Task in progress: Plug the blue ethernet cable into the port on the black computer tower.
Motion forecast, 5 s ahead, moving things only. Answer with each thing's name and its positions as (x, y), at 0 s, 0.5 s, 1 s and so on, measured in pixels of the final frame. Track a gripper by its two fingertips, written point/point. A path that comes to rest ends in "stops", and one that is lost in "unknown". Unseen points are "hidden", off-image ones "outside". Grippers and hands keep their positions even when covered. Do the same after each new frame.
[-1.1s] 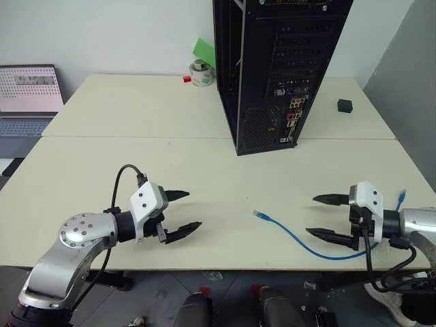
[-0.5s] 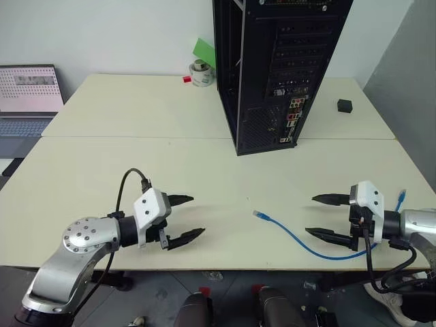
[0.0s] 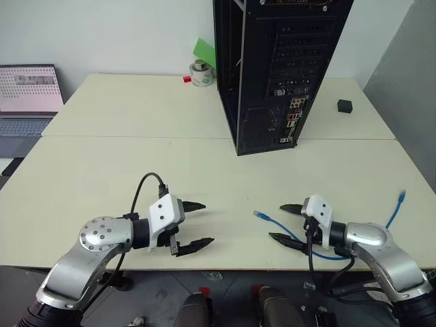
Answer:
blue ethernet cable: (335, 237) (335, 236) (330, 228) (324, 222) (318, 221) (314, 220) (316, 219) (316, 215) stops
left gripper: (206, 206)/(214, 239) (208, 208)/(216, 241) (216, 201)/(224, 232) (224, 201)/(230, 224) (230, 208)/(233, 222) (235, 212)/(236, 217) (240, 200)/(239, 208) (240, 196)/(237, 204) stops
right gripper: (279, 207)/(268, 233) (274, 214)/(269, 227) (264, 213)/(264, 217) (256, 211)/(256, 215) (251, 213)/(251, 217) (248, 211)/(248, 217) (252, 192)/(249, 213) (246, 191)/(240, 207) (242, 194)/(239, 205) stops

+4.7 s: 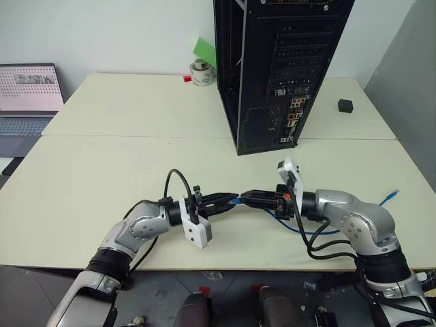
blue ethernet cable: (315, 215) (315, 215) (313, 215) (313, 215) (323, 203) (338, 190) (344, 186) (344, 184) (343, 183) (340, 182) (337, 180)
left gripper: (239, 195)/(236, 204) (239, 194)/(236, 203) (239, 193)/(236, 201) (238, 187)/(238, 202) (232, 166)/(243, 190) (234, 149)/(255, 172) (239, 144)/(262, 166) stops
right gripper: (240, 195)/(240, 200) (243, 196)/(238, 205) (242, 196)/(239, 202) (242, 195)/(240, 199) (267, 165)/(265, 170) (292, 134)/(288, 139) (296, 125)/(293, 129) (297, 123)/(294, 127) (297, 121)/(294, 126) (294, 120)/(290, 124) (288, 118)/(285, 122)

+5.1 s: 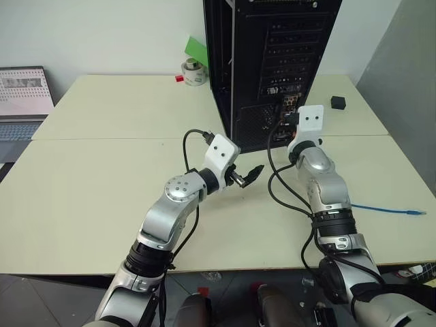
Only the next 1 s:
left gripper: (241, 144)/(264, 165) (232, 143)/(254, 164) (223, 142)/(245, 163)
right gripper: (287, 117)/(284, 122) (296, 120)/(284, 128) (306, 123)/(284, 134)

